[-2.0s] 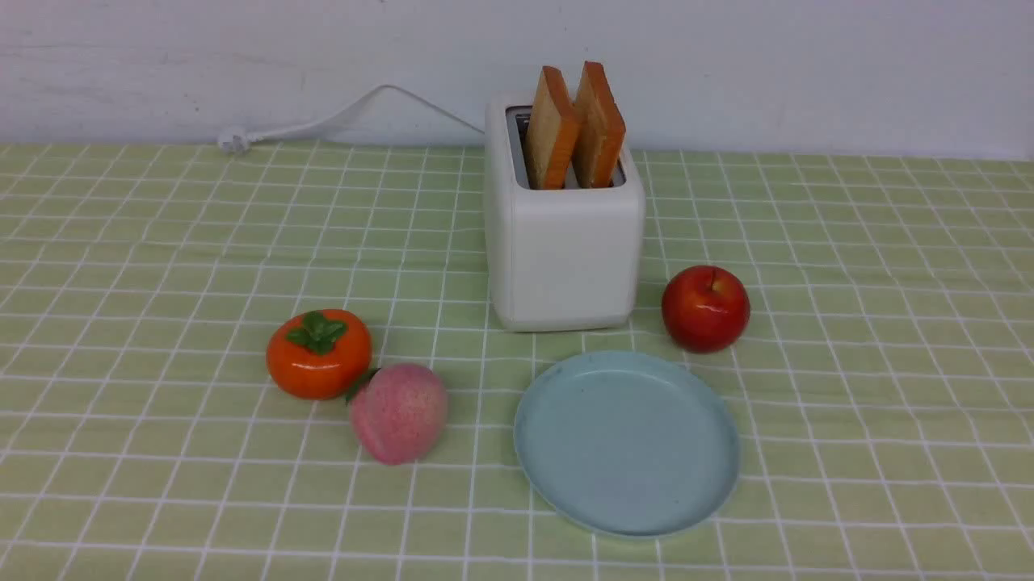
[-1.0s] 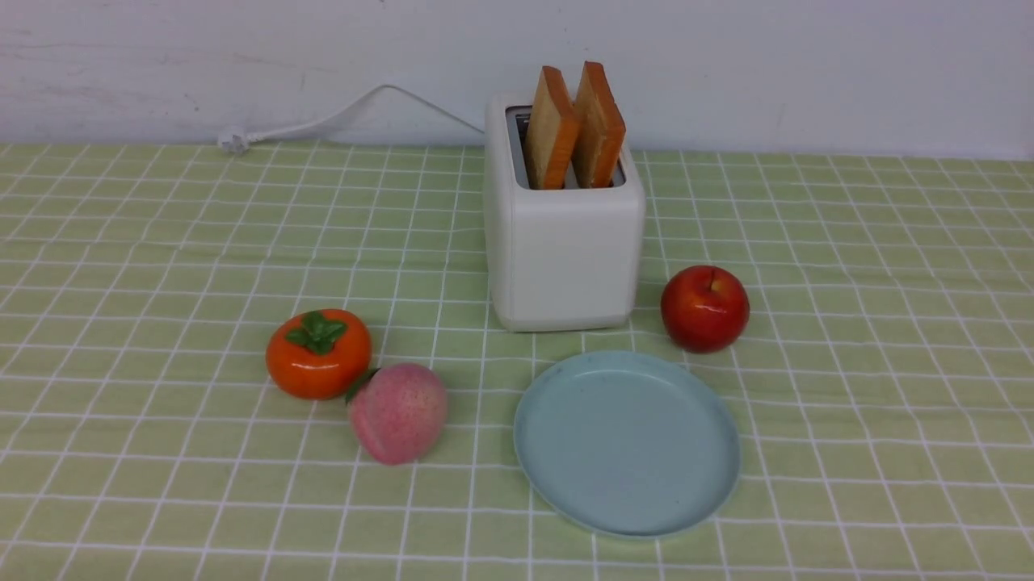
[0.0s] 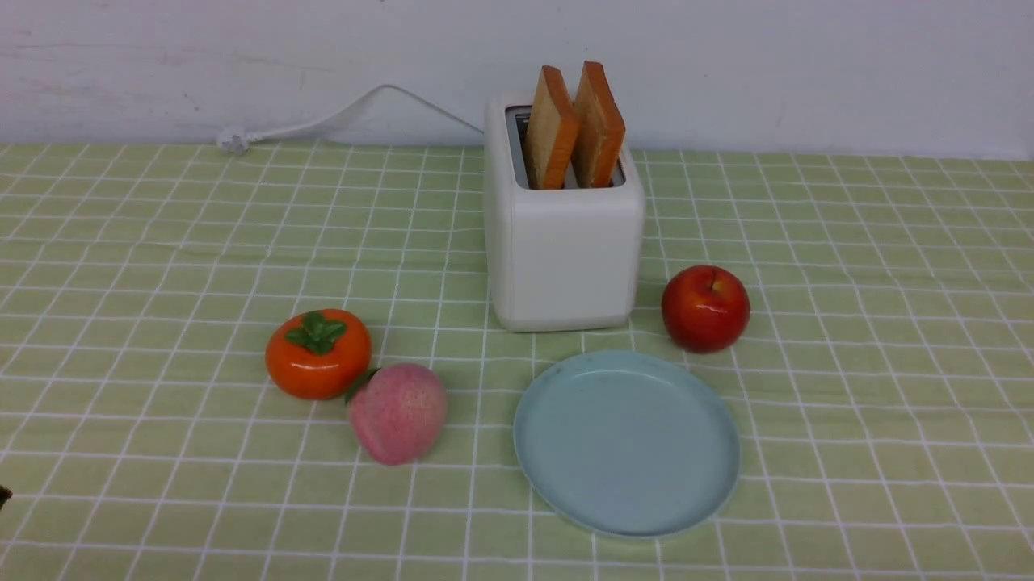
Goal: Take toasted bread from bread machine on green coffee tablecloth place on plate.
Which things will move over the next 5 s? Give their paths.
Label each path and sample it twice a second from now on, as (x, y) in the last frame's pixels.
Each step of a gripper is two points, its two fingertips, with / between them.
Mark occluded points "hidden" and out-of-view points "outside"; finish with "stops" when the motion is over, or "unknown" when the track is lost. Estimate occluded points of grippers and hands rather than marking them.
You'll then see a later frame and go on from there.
toasted bread slice: (551, 134) (551, 134) (551, 134) (551, 134) (551, 134) (551, 134) (551, 134) (539, 83) (527, 32) (688, 169) (677, 428)
robot's left gripper: outside (96, 443)/(96, 443) (206, 290)/(206, 290) (469, 208)/(469, 208) (556, 128)/(597, 134) (550, 117)/(615, 127) (543, 106)/(587, 117) (539, 123)/(558, 129) outside (659, 124)/(676, 129) (655, 375)/(670, 377)
robot's right gripper: outside outside outside (966, 408)/(967, 408) (1003, 473)/(1003, 473) (992, 434)/(993, 434) (991, 430)/(993, 429) (988, 424)/(991, 423) (975, 390)/(977, 389) outside outside

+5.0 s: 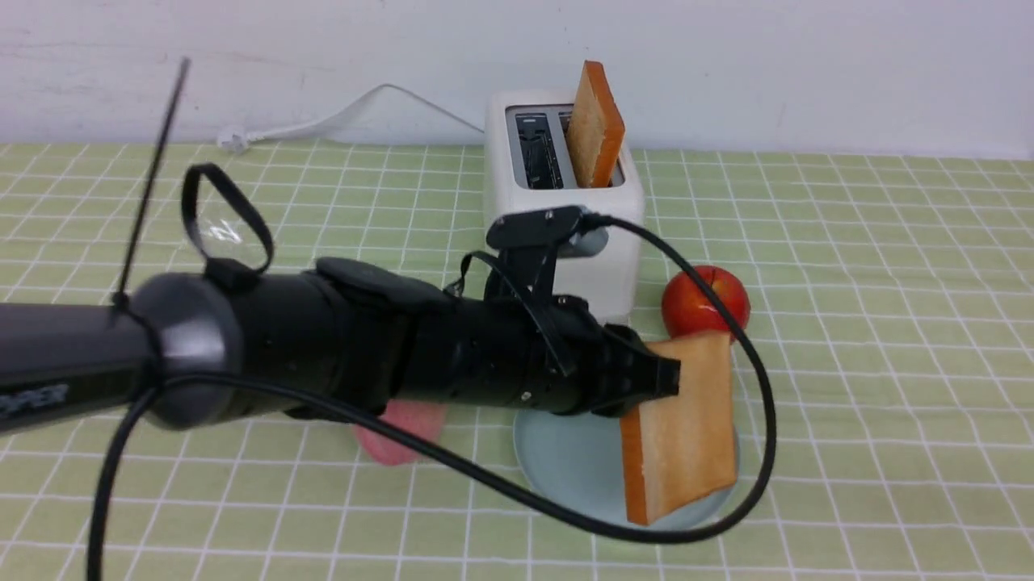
toasted bread slice: (677, 428) (649, 430) (631, 440) (624, 444) (624, 444) (624, 444) (624, 444) (624, 444) (624, 444) (622, 445) (621, 453)
toasted bread slice: (596, 131) (596, 131) (596, 131) (596, 131) (596, 131) (596, 131) (591, 128) (585, 125) (693, 112) (640, 360) (583, 420)
robot's left gripper: (655, 375)/(670, 377) (610, 385)/(646, 385) (515, 285)/(597, 284) (452, 257)/(519, 256) (322, 338)/(322, 338) (304, 442)/(304, 442) stops
robot's right gripper: outside outside outside (1009, 477)/(1014, 475) (689, 193)/(705, 192) (574, 114)/(636, 114) (584, 125)/(610, 122) (588, 112)/(601, 111) outside (641, 335)/(651, 335) (623, 347)/(632, 348)

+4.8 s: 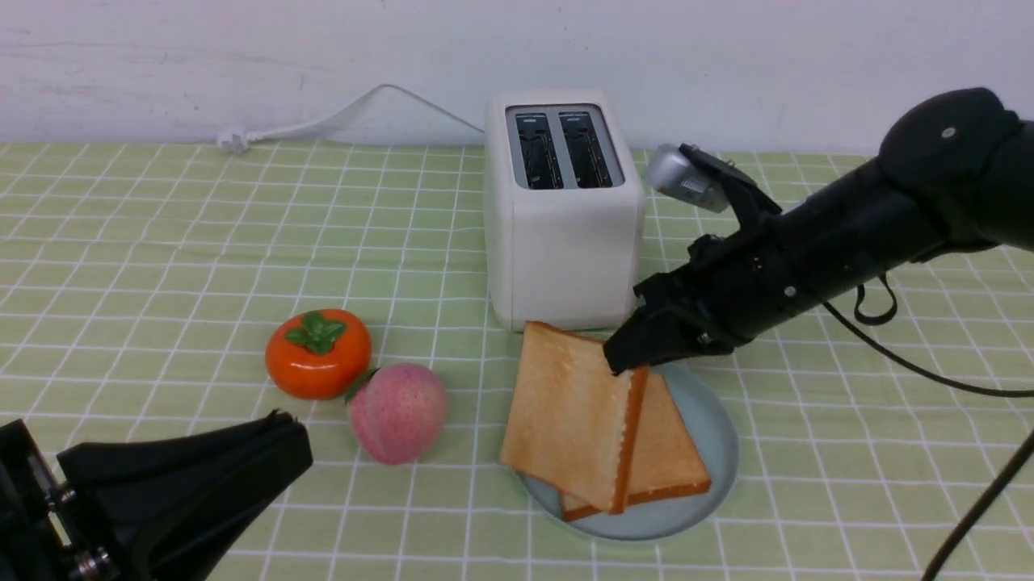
toasted bread slice: (620, 447) (621, 463) (622, 476) stops
toasted bread slice: (575, 416) (595, 426) (617, 444) (628, 463) stops
light blue plate: (625, 447) (620, 463) (616, 476) stops
robot's left gripper: (298, 436)/(298, 436) (299, 437)/(300, 438) (303, 441)/(305, 443) (256, 425)/(259, 428) (42, 394)/(45, 396) (83, 429)/(88, 432) (82, 429)/(87, 431) (78, 426)/(85, 430) (76, 425)/(84, 430) (78, 426)/(89, 432) (164, 517)/(164, 517)
robot's right gripper: (610, 358)/(619, 359) (630, 352)/(640, 354) (657, 394)/(702, 401) (869, 290)/(895, 287) outside outside outside outside stops

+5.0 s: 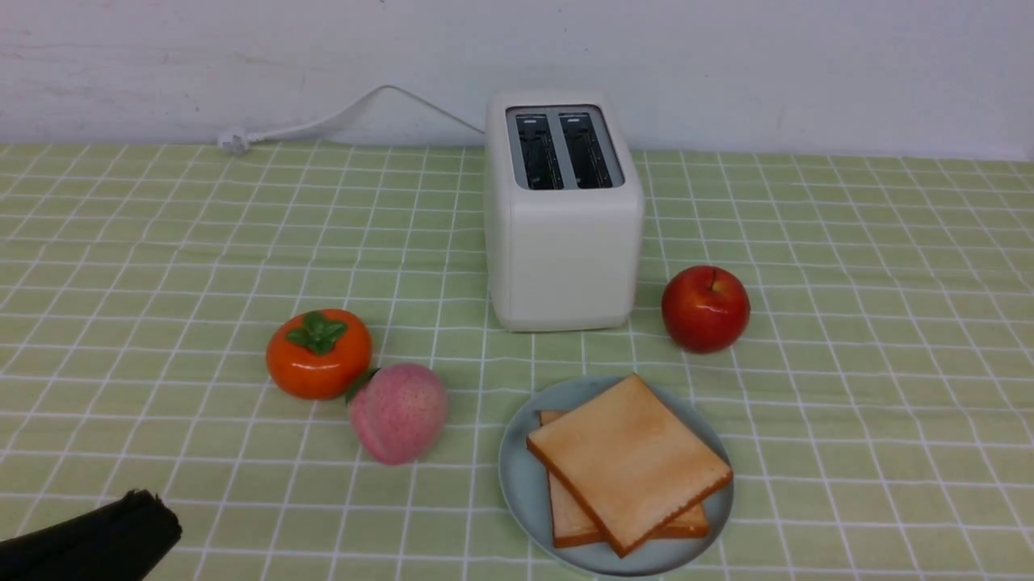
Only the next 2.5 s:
robot's left gripper: (164, 517)/(164, 517) (67, 505)/(67, 505) outside outside stops

